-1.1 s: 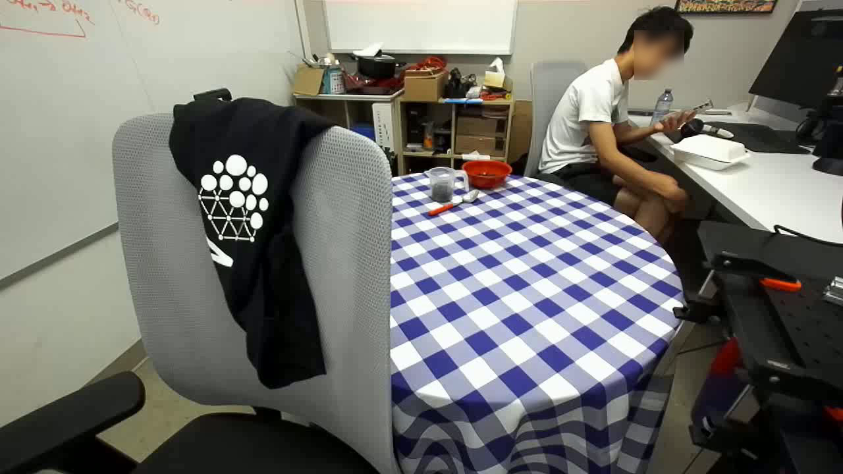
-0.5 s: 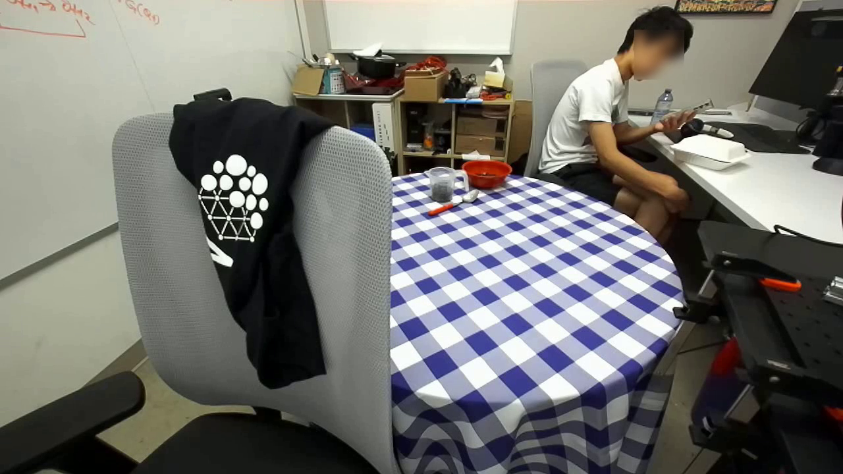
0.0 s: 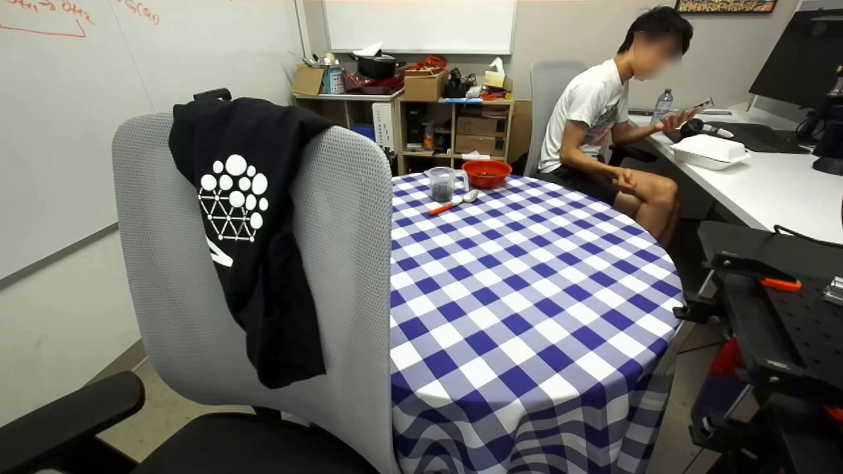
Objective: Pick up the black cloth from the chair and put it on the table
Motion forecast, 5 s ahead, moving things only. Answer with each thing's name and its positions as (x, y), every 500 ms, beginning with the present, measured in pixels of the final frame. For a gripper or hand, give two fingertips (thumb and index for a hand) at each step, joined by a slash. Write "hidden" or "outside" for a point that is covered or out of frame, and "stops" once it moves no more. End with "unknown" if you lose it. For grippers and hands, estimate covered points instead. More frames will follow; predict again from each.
black cloth with white logo: (256, 226) (256, 226) (256, 226) (256, 226) (256, 226) (256, 226) (256, 226) (256, 227) (258, 215) (288, 182) (368, 142)
hand on the left: (632, 176)/(641, 191) (650, 154)/(661, 161) (667, 132)/(681, 132) (684, 112)/(699, 104) (683, 111)/(698, 103) (682, 111)/(697, 104) (684, 111)/(697, 104) (672, 114)/(684, 112) (658, 142)/(666, 153) (671, 180)/(678, 197) (678, 189)/(681, 201)
gripper: outside outside outside outside (425, 5)/outside (363, 91)/(281, 54) (324, 123)/(254, 93) (303, 139)/(266, 124) (264, 117)/(261, 116) outside outside

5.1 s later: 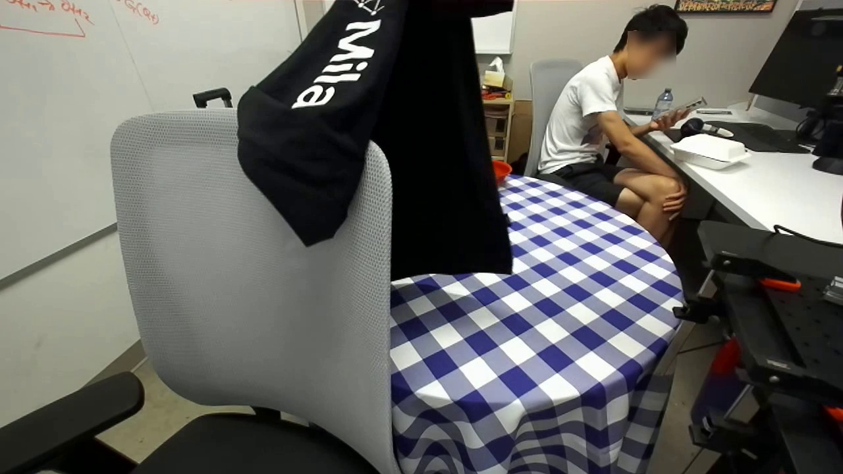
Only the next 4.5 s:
black cloth with white logo: (390, 132) (470, 135) (544, 135) (556, 138) (486, 170) (434, 230) (438, 249) (442, 268) (444, 279) (444, 279)
gripper: outside outside outside outside outside (352, 69)/(350, 67) (304, 115)/(303, 114) (287, 111)/(267, 93) (274, 95)/(219, 63) (364, 50)/(293, 34)

